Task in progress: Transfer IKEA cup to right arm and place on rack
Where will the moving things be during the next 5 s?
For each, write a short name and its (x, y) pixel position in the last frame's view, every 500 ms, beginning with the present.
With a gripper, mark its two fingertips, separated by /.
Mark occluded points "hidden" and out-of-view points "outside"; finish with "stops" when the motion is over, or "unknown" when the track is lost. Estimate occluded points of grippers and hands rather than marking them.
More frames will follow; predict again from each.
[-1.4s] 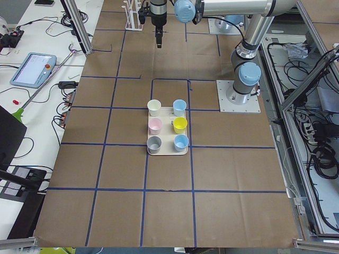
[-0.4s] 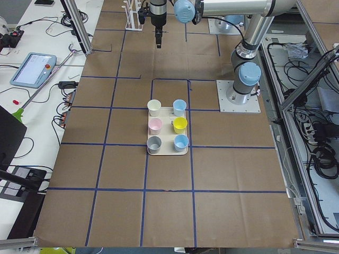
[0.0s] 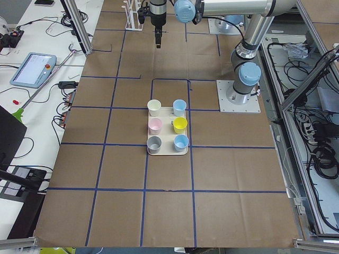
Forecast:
cream cup: (154, 107) (154, 107) (154, 107) (154, 107) (154, 107) (154, 107) (154, 108) (154, 108) (151, 101) (147, 85) (143, 70)
robot's left gripper: (159, 48)/(159, 37) (156, 55)/(158, 43) (155, 73)/(157, 61) (151, 85)/(153, 72) (150, 100)/(152, 88) (154, 106)/(156, 94) (156, 108)/(158, 96) (156, 107)/(157, 99) (152, 102)/(152, 101) (149, 91)/(149, 91) (144, 64)/(144, 64)
robot's right gripper: (168, 0)/outside (168, 1)/outside (163, 0)/outside (154, 2)/outside (149, 6)/(150, 4) (149, 7)/(152, 9) (150, 7)/(154, 12) (153, 7)/(156, 13) (154, 5)/(157, 12) stops

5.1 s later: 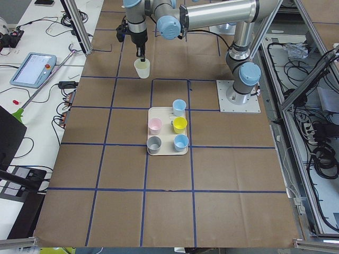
cream cup: (142, 68) (137, 52) (133, 35) (136, 25) (143, 18) (151, 18) (154, 18) stops
robot's left gripper: (143, 61)/(144, 61) (144, 45)/(144, 44) (135, 30)/(135, 30) (138, 18)/(139, 18) (151, 16)/(151, 15) (158, 16)/(158, 16) (161, 16)/(162, 16) stops
robot's right gripper: (155, 5)/(158, 13) (155, 3)/(158, 12) (153, 0)/(157, 10) outside/(157, 10) outside/(158, 10) outside/(160, 12) (155, 5)/(162, 16) (156, 9)/(164, 20) (153, 10)/(162, 21) (148, 12)/(157, 23) (148, 14)/(156, 23)

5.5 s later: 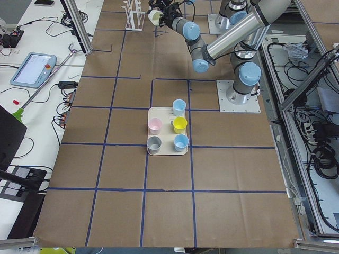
cream cup: (155, 17) (155, 17) (152, 15) (142, 8) hidden hidden hidden hidden (119, 2) (122, 6) (124, 11)
robot's left gripper: (161, 16)/(162, 15) (157, 18)/(165, 13) (153, 22)/(165, 13) (144, 29)/(154, 18) (131, 36)/(138, 22) (131, 46)/(133, 32) (143, 47)/(142, 35) (152, 44)/(151, 33) (155, 42)/(154, 32) (164, 52)/(165, 41) (174, 76)/(175, 64)
robot's right gripper: (149, 15)/(155, 23) (149, 15)/(155, 23) (147, 14)/(153, 22) (135, 6)/(141, 14) outside/(130, 2) outside outside outside outside (117, 3)/outside (118, 3)/outside

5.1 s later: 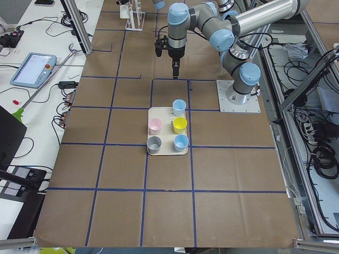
light blue cup: (180, 107) (180, 107) (180, 107) (180, 107) (180, 107) (177, 106) (174, 104) (164, 89) (151, 67) (139, 46) (131, 25)
robot's left gripper: (175, 78)/(176, 66) (177, 90)/(177, 77) (179, 99)/(178, 87) (180, 106)/(179, 93) (181, 107)/(179, 96) (180, 105)/(180, 101) (177, 101)/(177, 101) (163, 78)/(163, 78) (150, 55)/(151, 55) (141, 40)/(141, 40) (131, 18)/(131, 18)
robot's right gripper: (118, 3)/outside outside outside outside outside outside outside stops

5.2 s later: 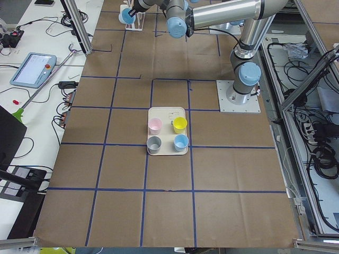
light blue cup: (127, 16) (138, 17) (147, 18) stops
robot's left gripper: (133, 13)/(133, 13) (144, 15)/(145, 15) (155, 18)/(155, 17) (156, 17)/(156, 17) (156, 17)/(156, 17) (156, 17)/(156, 17) (156, 17)/(156, 17) (156, 17)/(156, 17) (156, 17)/(156, 17) (152, 19)/(159, 15) (149, 21)/(159, 14)
robot's right gripper: outside outside/(154, 3) outside/(157, 12) (152, 5)/(159, 17) (150, 6)/(158, 18) (146, 9)/(154, 21) (143, 11)/(152, 22) (143, 12)/(151, 22) (143, 14)/(150, 22) stops

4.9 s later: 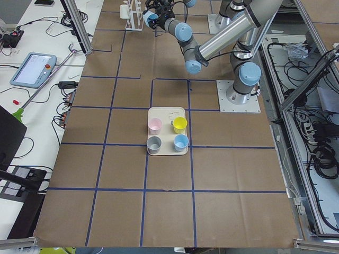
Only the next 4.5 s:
light blue cup: (150, 19) (143, 12) (137, 5) hidden hidden hidden hidden hidden hidden (127, 2)
robot's left gripper: (150, 20)/(160, 14) (140, 30)/(149, 21) (125, 45)/(131, 32) (136, 49)/(137, 36) (153, 49)/(153, 38) (157, 47)/(157, 36) stops
robot's right gripper: (144, 15)/(151, 23) (140, 12)/(147, 20) outside/(136, 6) outside outside outside outside outside outside outside

